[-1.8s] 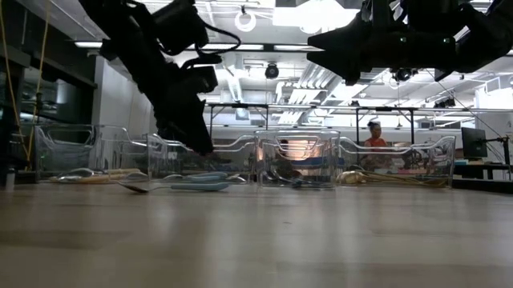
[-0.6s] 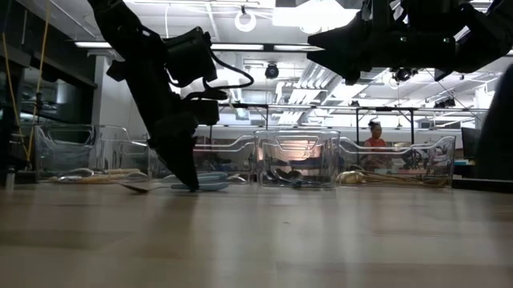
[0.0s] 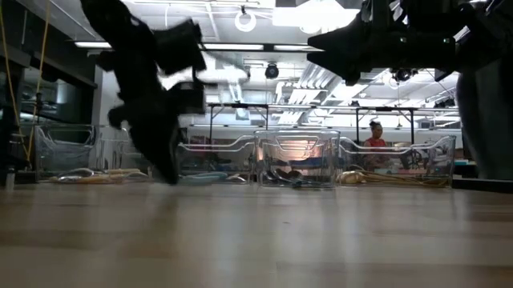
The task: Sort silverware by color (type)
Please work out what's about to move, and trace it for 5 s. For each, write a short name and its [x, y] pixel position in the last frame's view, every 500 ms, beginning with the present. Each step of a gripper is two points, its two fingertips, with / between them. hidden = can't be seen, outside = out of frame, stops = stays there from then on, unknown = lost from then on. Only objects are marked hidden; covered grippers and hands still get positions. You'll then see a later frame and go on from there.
spoon with light blue handle: [163, 178] [218, 62] [215, 63] [215, 64] [215, 65] [214, 84] [210, 115] [207, 147] [208, 158] [207, 166] [205, 170]
robot's left gripper: [176, 183]/[176, 183] [228, 56]/[228, 55] [223, 53]/[223, 52] [224, 54]/[224, 54] [224, 54]/[224, 54] [225, 60]/[226, 60] [233, 87]/[233, 87] [213, 143]/[213, 143] [218, 158]/[218, 158] [219, 159]/[219, 159] [214, 168]/[214, 168]
robot's right gripper: [308, 44]/[306, 56] [308, 44]/[306, 58] [311, 26]/[307, 40] stops

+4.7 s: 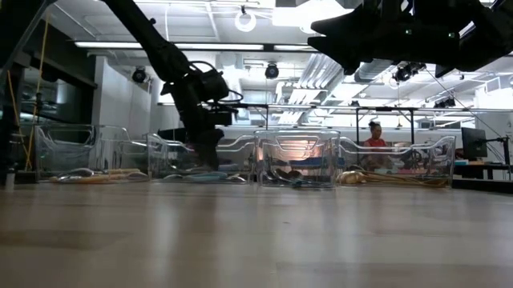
robot's left gripper: [215, 166]/[216, 166] [214, 168]/[214, 168] [213, 167]/[215, 169] [211, 167]/[214, 169] [211, 137]/[216, 139] [226, 71]/[227, 62] [198, 32]/[194, 19] [196, 33]/[193, 20] [191, 26]/[189, 19] [155, 19]/[155, 19] [141, 22]/[141, 22]

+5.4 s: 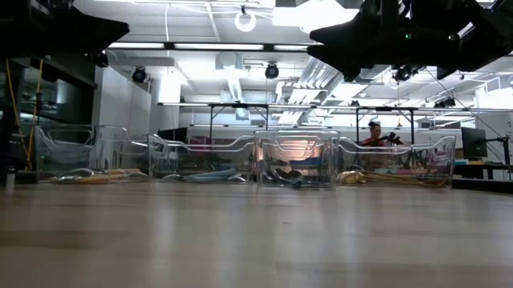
robot's left gripper: [129, 28]/[129, 28] [129, 41]/[129, 41] [128, 41]/[128, 41] [128, 63]/[128, 63] [130, 68]/[130, 68] stops
robot's right gripper: [310, 37]/[307, 50] [310, 39]/[307, 52] [310, 40]/[307, 52] [310, 41]/[307, 54] [310, 40]/[307, 52] [319, 41]/[319, 42] [358, 47]/[358, 47] [374, 53]/[374, 53] [376, 55]/[376, 55] [375, 60]/[375, 60] [383, 62]/[383, 62]

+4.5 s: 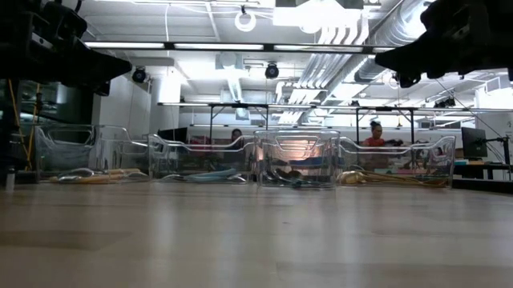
robot's right gripper: [375, 60]/[375, 60] [383, 62]/[383, 62] [384, 76]/[384, 76] [386, 98]/[386, 98] [390, 109]/[390, 109] [395, 122]/[395, 122] [395, 117]/[395, 117] [399, 74]/[399, 74] stops

